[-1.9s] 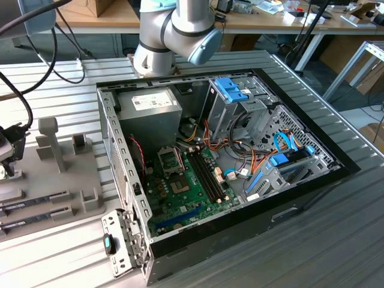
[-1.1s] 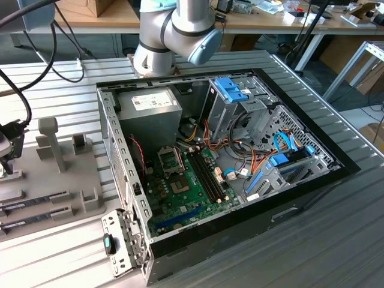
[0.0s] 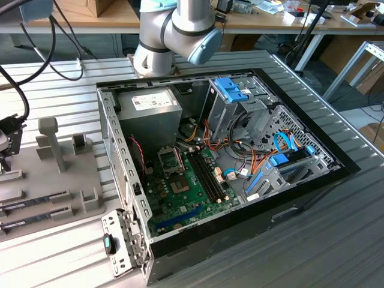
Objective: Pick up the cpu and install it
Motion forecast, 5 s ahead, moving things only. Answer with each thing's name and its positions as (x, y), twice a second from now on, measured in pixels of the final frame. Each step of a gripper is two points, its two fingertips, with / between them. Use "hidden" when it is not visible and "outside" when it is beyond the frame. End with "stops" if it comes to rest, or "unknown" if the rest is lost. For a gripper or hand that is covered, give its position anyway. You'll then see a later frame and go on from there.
gripper: (6, 169)/outside (6, 168)/outside (5, 167)/outside (4, 166)/outside (3, 165)/outside (2, 163)/outside (2, 162)/outside (1, 161)/outside outside outside outside

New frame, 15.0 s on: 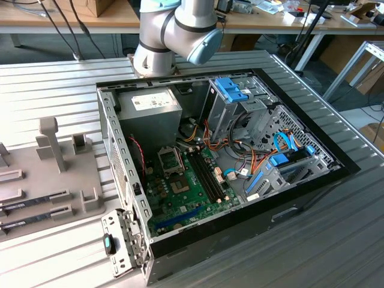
gripper: outside outside outside outside outside (2, 112)/outside (5, 111)/outside (8, 111)/outside (11, 111)/outside (13, 110)/outside (16, 110)/outside

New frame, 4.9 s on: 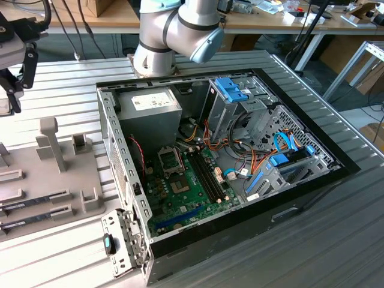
silver square CPU chip: (0, 107) (2, 107) (5, 107) (9, 106) (13, 106) (17, 106) (21, 105) (26, 105) (30, 104) (35, 104) (40, 103)
gripper: (15, 110)/outside (18, 110)/outside (22, 110)/outside (25, 109)/outside (30, 109)/outside (34, 108)/(4, 112) (38, 108)/(8, 111) (42, 107)/(13, 111) (47, 107)/(18, 110) (51, 106)/(22, 110) (56, 106)/(27, 109)

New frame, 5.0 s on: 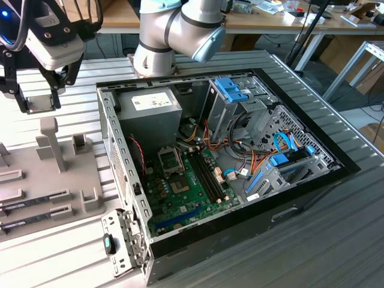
silver square CPU chip: (40, 103) (48, 103) (56, 102) (64, 101) (70, 101) (75, 100) (80, 100) (85, 100) (92, 100) (100, 99) (105, 99)
gripper: (56, 106)/(27, 109) (59, 105)/(31, 109) (67, 105)/(39, 108) (77, 104)/(50, 107) (83, 103)/(57, 106) (89, 103)/(63, 106) (93, 103)/(67, 106) (97, 103)/(71, 106) (101, 103)/(76, 106) (111, 102)/(87, 105) (114, 102)/(90, 105)

